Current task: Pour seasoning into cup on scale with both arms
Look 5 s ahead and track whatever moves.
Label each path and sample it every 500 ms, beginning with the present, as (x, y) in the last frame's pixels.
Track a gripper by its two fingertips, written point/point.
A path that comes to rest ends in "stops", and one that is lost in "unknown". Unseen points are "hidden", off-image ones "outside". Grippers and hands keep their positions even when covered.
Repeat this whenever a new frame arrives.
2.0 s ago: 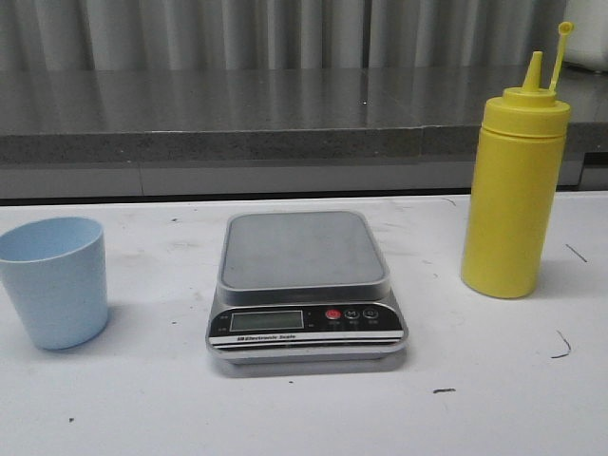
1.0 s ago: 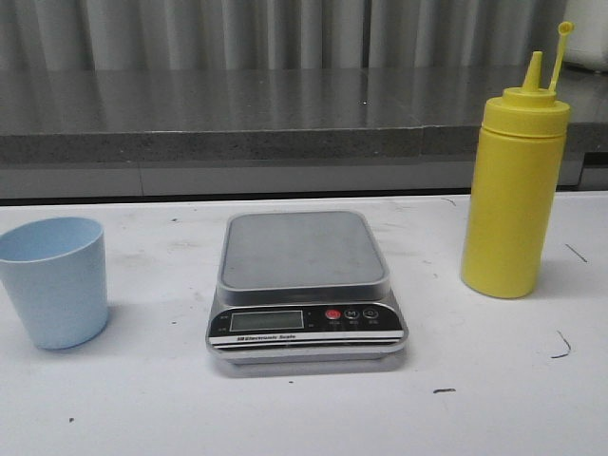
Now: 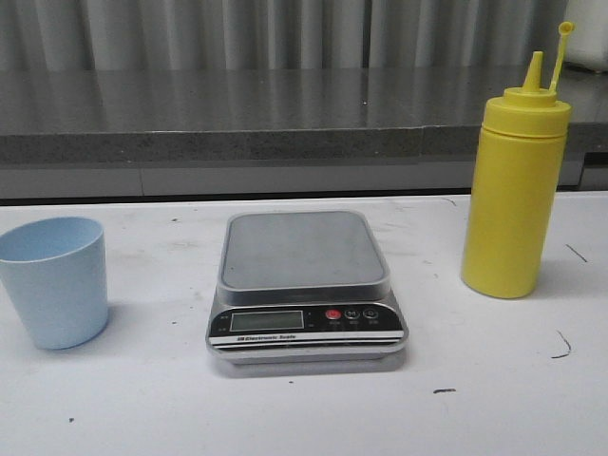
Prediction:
light blue plastic cup: (54, 281) (54, 281) (54, 281) (54, 281) (54, 281) (54, 281) (58, 280) (77, 222) (230, 157) (290, 198) (293, 199)
robot's left gripper: outside outside outside outside outside/(39, 121) (66, 254)/(134, 269) (97, 283)/(110, 287) (117, 206)/(119, 207) (272, 150)/(274, 150) (329, 196)/(331, 197) (320, 190)/(350, 199)

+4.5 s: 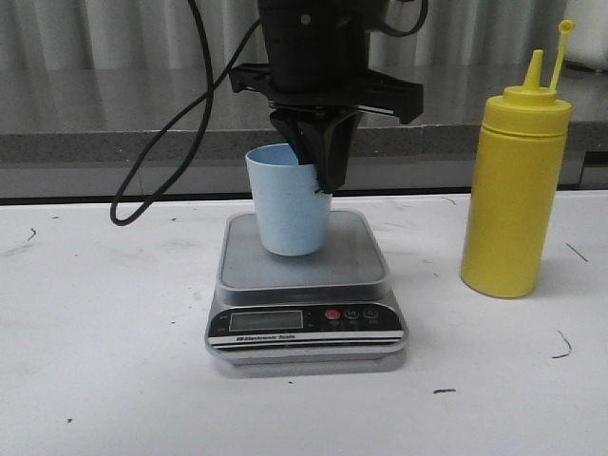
robot's left gripper: (329, 196)/(331, 197) (321, 191)/(349, 199) (334, 112)/(357, 116) (221, 45)/(221, 46) outside outside outside outside stops
robot's right gripper: outside outside outside outside outside outside outside outside outside (561, 198)/outside (518, 238)/(595, 233)

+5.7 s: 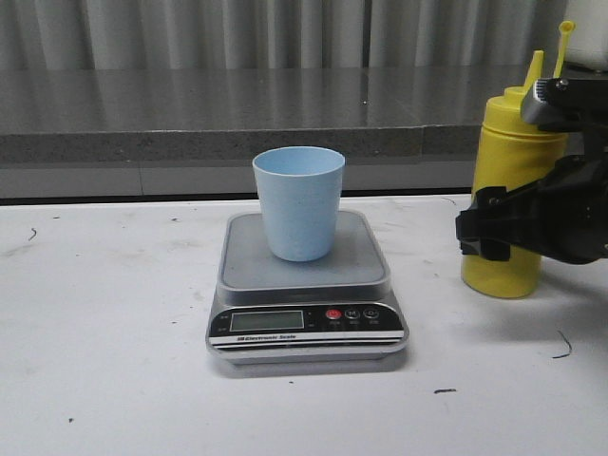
yellow squeeze bottle: (515, 190) (501, 158) (488, 125) (473, 92) (423, 59) (391, 79) (403, 59) (431, 31) (459, 4) (490, 8) (516, 68)
robot's right gripper: (461, 235)/(526, 232) (461, 223)/(516, 221) (458, 211)/(511, 198) (442, 142)/(479, 100) (402, 108)/(414, 54) (379, 137)/(373, 83) (378, 108)/(364, 56) (381, 107)/(376, 53) (418, 6)/outside (441, 4)/(502, 3) (462, 84)/(525, 80)

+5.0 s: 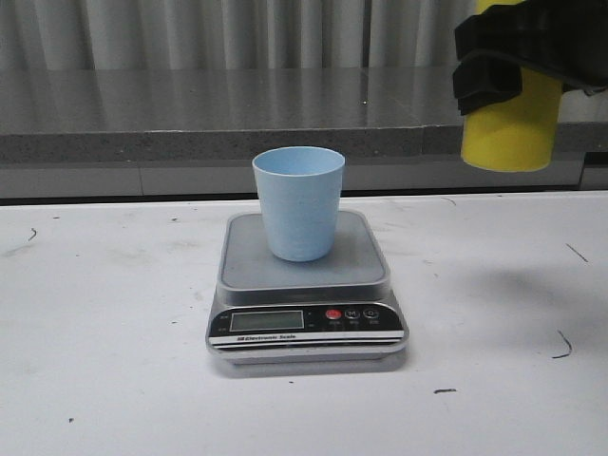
yellow squeeze bottle: (517, 65) (507, 134) (502, 182) (502, 187) (510, 190) (505, 188) (516, 194) stops
robot's right gripper: (460, 82)/(523, 79) (453, 173)/(513, 170) (447, 220)/(504, 215) (447, 223)/(504, 218) (455, 231)/(519, 224) (447, 220)/(512, 211) (483, 201)/(557, 191) (533, 180)/outside outside outside outside

